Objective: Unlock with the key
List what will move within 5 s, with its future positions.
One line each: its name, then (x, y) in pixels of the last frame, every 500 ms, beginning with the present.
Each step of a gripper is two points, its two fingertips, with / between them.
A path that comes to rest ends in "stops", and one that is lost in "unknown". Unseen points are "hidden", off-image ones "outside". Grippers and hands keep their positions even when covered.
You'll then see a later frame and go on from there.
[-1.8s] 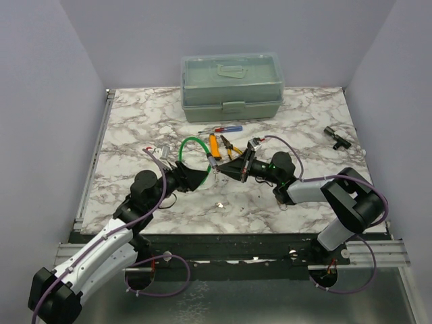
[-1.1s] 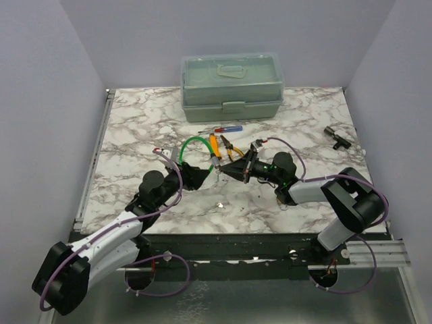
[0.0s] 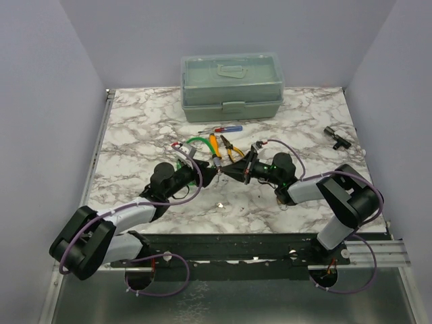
green cable lock: (197, 161) (194, 166) (192, 170) (189, 175) (184, 184) (180, 186) stops
cable lock keys on a ring: (219, 174) (221, 171) (223, 169) (223, 173) (221, 179) (218, 180) (219, 181) stops
robot's left gripper: (210, 163)/(219, 169) (216, 168)/(216, 169) (212, 178)/(213, 178) (205, 179)/(206, 179) (200, 187)/(200, 187) (198, 187)/(202, 186) (195, 185)/(201, 183) (188, 182)/(197, 180) (180, 177)/(199, 171) (177, 164)/(197, 163) (173, 170)/(194, 171)
robot's right gripper: (221, 170)/(221, 170) (223, 168)/(223, 168) (223, 164)/(223, 164) (224, 168)/(224, 168) (222, 173)/(222, 173) (218, 173)/(218, 173) (218, 171)/(220, 175) (222, 167)/(228, 172) (243, 162)/(261, 171) (272, 193)/(291, 207) (271, 194)/(290, 206)

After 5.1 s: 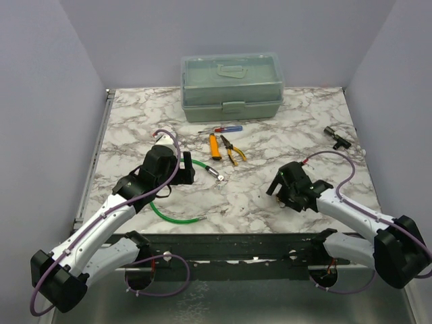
brass padlock: (281, 200) hidden (273, 187) hidden hidden (268, 188) (254, 186) stops
robot's left gripper: (173, 170)/(194, 171) (173, 170)/(194, 172) (173, 171)/(194, 172) (174, 171)/(195, 173) (174, 171)/(195, 173) (175, 171)/(195, 173) (177, 172)/(196, 174) (196, 187)/(212, 191) (214, 205)/(224, 214) (224, 209)/(230, 216) (224, 208)/(229, 214)
robot's right gripper: (269, 192)/(287, 203) (248, 178)/(265, 187) (253, 169)/(272, 174) (264, 188)/(281, 193) (269, 187)/(280, 190) (263, 187)/(272, 188) (249, 186)/(258, 188) (245, 178)/(263, 182) (254, 182)/(272, 187) (257, 185)/(274, 190) (257, 185)/(275, 190)

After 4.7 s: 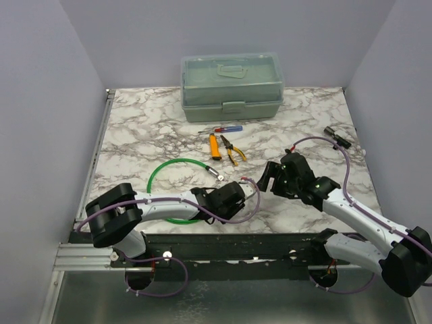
small silver padlock key: hidden hidden hidden (236, 202) (238, 200) hidden hidden hidden (241, 188) (244, 185) hidden
robot's left gripper: (225, 210)/(230, 216) (223, 209)/(227, 214) (227, 211)/(227, 211) (236, 204)/(236, 204) (236, 204)/(236, 204) (237, 205)/(237, 205) (237, 204)/(237, 204) (236, 202)/(238, 207) (230, 200)/(236, 211) (230, 185)/(237, 193) (239, 185)/(244, 192)
robot's right gripper: (257, 185)/(275, 190) (257, 185)/(274, 190) (257, 185)/(274, 190) (252, 180)/(267, 184) (241, 185)/(248, 189) (235, 194)/(240, 197) (235, 199)/(236, 200) (237, 198)/(237, 198) (245, 183)/(245, 183) stops

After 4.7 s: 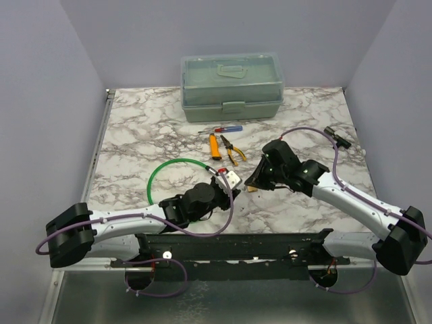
small silver padlock key: (244, 187) hidden hidden hidden hidden hidden (232, 185) (231, 187) (229, 180) (229, 182) (216, 183)
robot's left gripper: (234, 183)/(240, 190) (241, 185)/(247, 192) (243, 184)/(248, 191) (244, 182)/(247, 186) (245, 182)/(245, 182) (243, 182)/(243, 182) (233, 184)/(233, 184) (232, 190)/(232, 190) (231, 185)/(231, 185) (233, 187)/(233, 187) (223, 186)/(223, 186)
robot's right gripper: (247, 183)/(247, 183) (246, 182)/(246, 182) (246, 182)/(246, 182) (246, 182)/(246, 182) (246, 181)/(246, 181) (245, 179)/(249, 181) (243, 171)/(252, 176) (242, 168)/(249, 169) (243, 168)/(250, 166) (243, 166)/(253, 166) (241, 179)/(261, 180)

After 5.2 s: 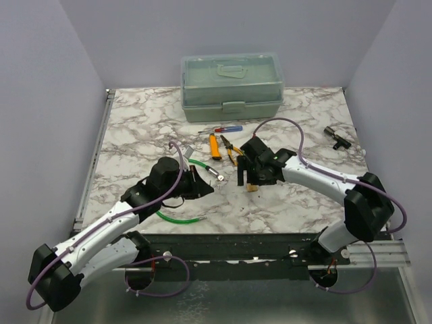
brass padlock: (252, 186) (252, 186) (252, 186) (252, 186) (248, 179) (245, 171) stops
small silver padlock key: (210, 184) (202, 180) (211, 187) (218, 192) (223, 192) (229, 192) (236, 187) (240, 184) (241, 182) stops
robot's left gripper: (213, 189)/(213, 189) (206, 186)/(206, 186) (216, 197)/(216, 197) (219, 199)/(219, 199) (221, 201)/(221, 201) (228, 200)/(228, 200) (238, 193)/(238, 193) (241, 190)/(241, 190) (243, 188)/(243, 188) stops
robot's right gripper: (240, 183)/(260, 183) (247, 183)/(264, 182) (246, 187)/(260, 186) (248, 186)/(256, 185) (245, 181)/(253, 182) (242, 165)/(249, 170) stops

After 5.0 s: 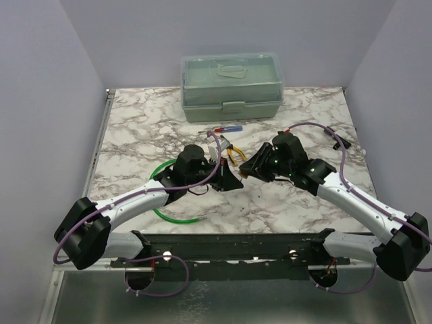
robot's left gripper: (243, 185)/(243, 185) (243, 185)/(243, 185) (243, 185)/(243, 185) (243, 185)/(243, 185) (243, 183)/(243, 183) (244, 182)/(244, 182) (242, 181)/(242, 181) (241, 178)/(241, 178) (238, 177)/(242, 177) (233, 176)/(240, 177) (233, 180)/(235, 180)

